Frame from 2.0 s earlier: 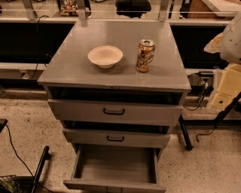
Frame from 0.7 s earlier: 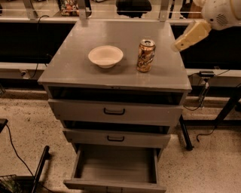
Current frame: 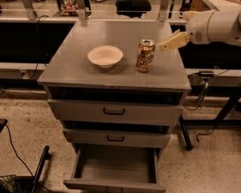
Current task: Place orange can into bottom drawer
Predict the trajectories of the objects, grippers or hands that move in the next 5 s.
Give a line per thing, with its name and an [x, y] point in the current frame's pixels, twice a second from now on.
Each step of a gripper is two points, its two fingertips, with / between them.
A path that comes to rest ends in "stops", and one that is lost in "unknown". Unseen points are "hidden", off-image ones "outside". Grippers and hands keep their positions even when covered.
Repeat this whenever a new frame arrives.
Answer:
orange can: [145, 56] [145, 56] [145, 56] [145, 56] [145, 56] [143, 55] [142, 55] [143, 52] [149, 46] [169, 52] [183, 63]
robot gripper: [158, 48]/[183, 15] [152, 58]/[175, 30] [145, 65]/[165, 39] [137, 70]/[155, 46] [130, 69]/[147, 45] [127, 63]/[141, 43] [130, 54]/[136, 44] [132, 50]/[138, 40] [139, 42]/[145, 33] [159, 46]/[163, 37] [173, 55]/[177, 46]

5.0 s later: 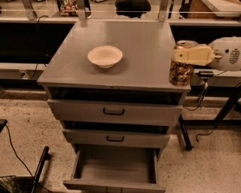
orange can: [183, 63] [175, 71] [159, 91] [146, 104] [143, 110] [138, 121] [131, 143] [133, 143] [134, 148] [135, 156] [136, 163]
robot gripper: [173, 55]/[177, 46] [165, 64]/[171, 54] [151, 86]/[156, 76] [138, 102]/[142, 90] [134, 109]/[138, 97] [130, 123]/[133, 110] [125, 149]/[126, 135] [125, 149]/[127, 135] [127, 154]/[129, 141] [129, 162]/[131, 149] [131, 170]/[133, 158]

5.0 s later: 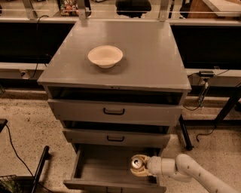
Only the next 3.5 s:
orange can: [136, 163] [130, 165] [121, 167] [120, 166] [119, 165] [118, 164] [117, 168] [117, 169]
robot gripper: [131, 170]/[133, 158] [124, 172]/[125, 160] [116, 173]/[117, 162] [114, 172]/[115, 161] [113, 172]/[114, 161] [112, 171]/[114, 159] [114, 181]/[118, 152] [117, 182]/[122, 152]

